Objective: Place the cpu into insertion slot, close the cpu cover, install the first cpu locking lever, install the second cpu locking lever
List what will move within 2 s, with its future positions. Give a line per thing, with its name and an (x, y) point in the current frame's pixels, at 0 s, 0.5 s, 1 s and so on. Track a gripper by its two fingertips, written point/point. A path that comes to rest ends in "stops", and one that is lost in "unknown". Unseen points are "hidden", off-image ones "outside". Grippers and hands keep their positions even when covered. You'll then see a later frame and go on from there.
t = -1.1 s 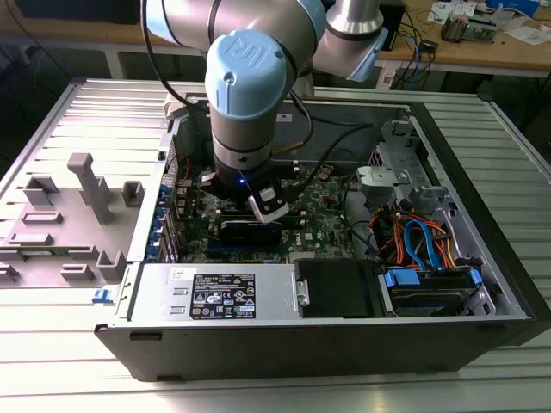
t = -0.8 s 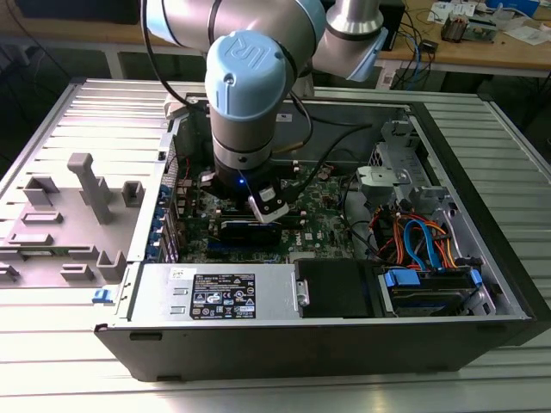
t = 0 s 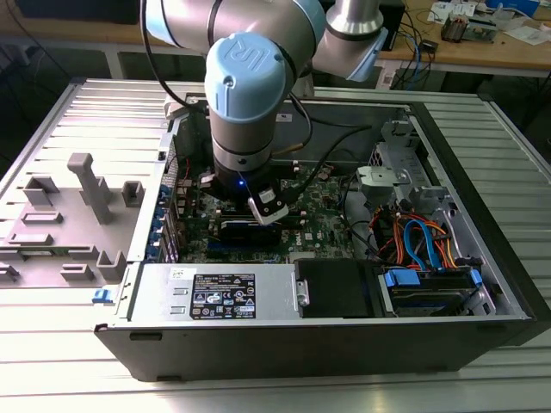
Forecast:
gripper: (239, 205)/(239, 205) (239, 203)/(238, 203) (239, 202)/(238, 202) (238, 196)/(238, 196) (238, 193)/(238, 193)

